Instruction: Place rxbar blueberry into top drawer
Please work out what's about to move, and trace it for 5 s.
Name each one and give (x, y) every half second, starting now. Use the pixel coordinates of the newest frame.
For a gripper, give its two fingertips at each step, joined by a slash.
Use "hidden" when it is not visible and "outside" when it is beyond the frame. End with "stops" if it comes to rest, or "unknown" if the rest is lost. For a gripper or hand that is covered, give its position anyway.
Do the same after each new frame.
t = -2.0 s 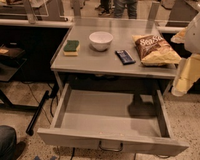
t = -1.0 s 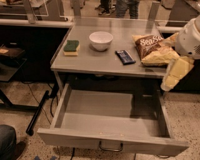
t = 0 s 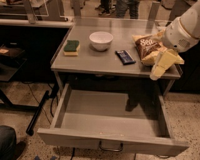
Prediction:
robot gripper with yellow fingers: (153, 78)/(151, 38) (148, 74)/(146, 35) (143, 70)/(140, 32) (138, 67)/(135, 31) (132, 66)/(129, 33) (133, 68)/(129, 35) (132, 69)/(128, 37) (132, 65)/(127, 33) (132, 65)/(126, 34) (133, 65)/(126, 35) (134, 65)/(127, 36)

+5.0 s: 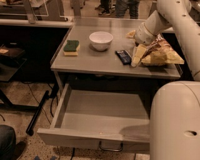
dark blue rxbar blueberry bar: (125, 57) (125, 57) (125, 57) (125, 56) (122, 52) (123, 52) (124, 51) (123, 52) (122, 52) (119, 52) (117, 54)
robot gripper with yellow fingers: (134, 65)/(127, 36) (134, 66)/(126, 37) (132, 65)/(126, 42) (130, 62)/(125, 47) (127, 57)/(124, 48) (127, 57)/(124, 49) (128, 52)/(127, 48) (127, 51)/(126, 48) (126, 51)/(125, 47) (123, 51)/(123, 47) (121, 53)/(121, 49)

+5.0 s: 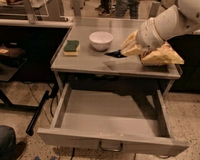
dark blue rxbar blueberry bar: (117, 54) (114, 64) (114, 73) (117, 86) (120, 100) (119, 101) (119, 102) (119, 105) (116, 107) (114, 109) (111, 110)
robot gripper with yellow fingers: (121, 53)/(121, 49) (119, 63)/(118, 59) (120, 72)/(119, 68) (122, 86)/(122, 82) (125, 100)/(123, 96) (124, 101)/(123, 97) (123, 102)/(123, 98) (123, 105)/(122, 101) (120, 107)/(120, 103) (117, 109)/(117, 105) (115, 110)/(115, 107)

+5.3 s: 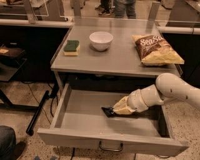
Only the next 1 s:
dark blue rxbar blueberry bar: (110, 111) (110, 112) (111, 115)
robot gripper with yellow fingers: (114, 111)/(113, 108) (114, 113)/(113, 106) (114, 120)/(114, 101)

